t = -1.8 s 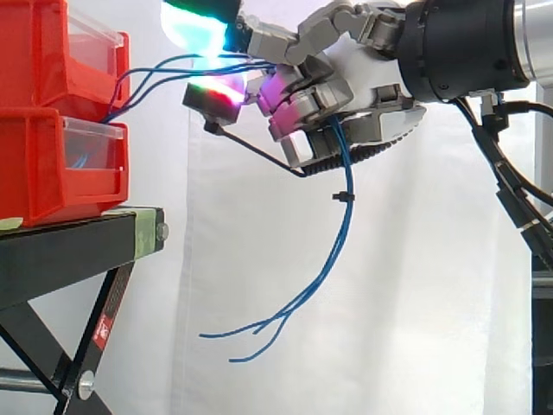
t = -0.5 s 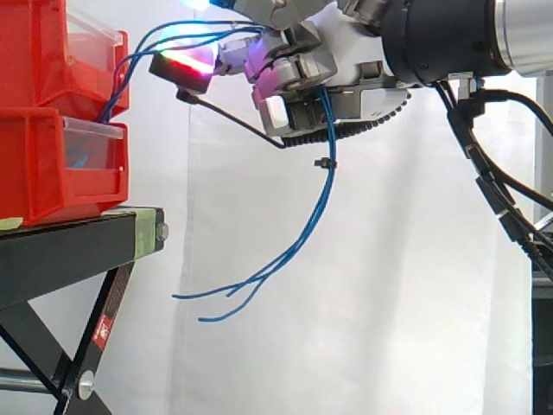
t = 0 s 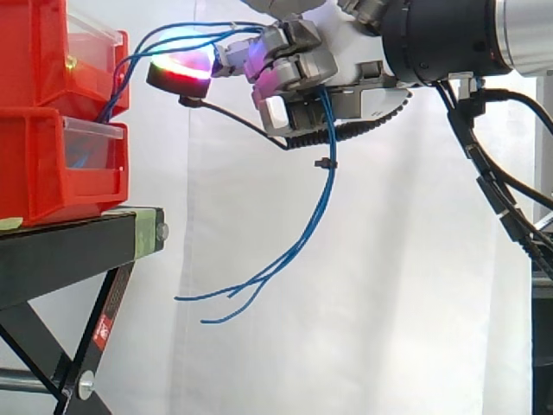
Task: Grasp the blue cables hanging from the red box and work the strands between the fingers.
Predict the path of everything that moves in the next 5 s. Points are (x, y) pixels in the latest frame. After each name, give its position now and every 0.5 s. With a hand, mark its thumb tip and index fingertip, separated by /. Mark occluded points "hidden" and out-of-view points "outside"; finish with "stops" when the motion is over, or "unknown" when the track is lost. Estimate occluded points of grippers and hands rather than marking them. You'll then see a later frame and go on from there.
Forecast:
blue cable bundle: (236, 150) (237, 152) (243, 163) (247, 171) (240, 170) (236, 173) (237, 176) (226, 163) (215, 153) stops
five-fingered robot hand: (177, 0)/(183, 50) (183, 3)/(191, 50) (179, 21)/(184, 73) (175, 36)/(178, 90) (167, 31)/(174, 78) (156, 38)/(171, 74) (157, 61)/(159, 89) (150, 44)/(144, 68) (146, 17)/(135, 46) (151, 11)/(128, 39) (151, 13)/(124, 39)

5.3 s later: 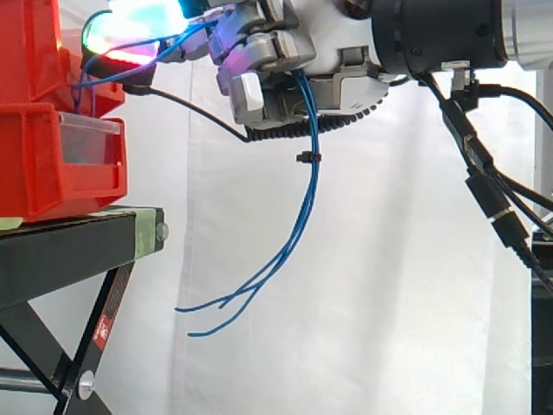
blue cable bundle: (213, 151) (219, 163) (221, 166) (220, 165) (221, 166) (221, 167) (219, 167) (226, 167) stops
five-fingered robot hand: (149, 16)/(123, 40) (151, 30)/(119, 45) (151, 17)/(121, 44) (153, 0)/(126, 41) (151, 1)/(129, 42) (149, 2)/(132, 43) (147, 4)/(136, 46) (154, 8)/(145, 48) stops

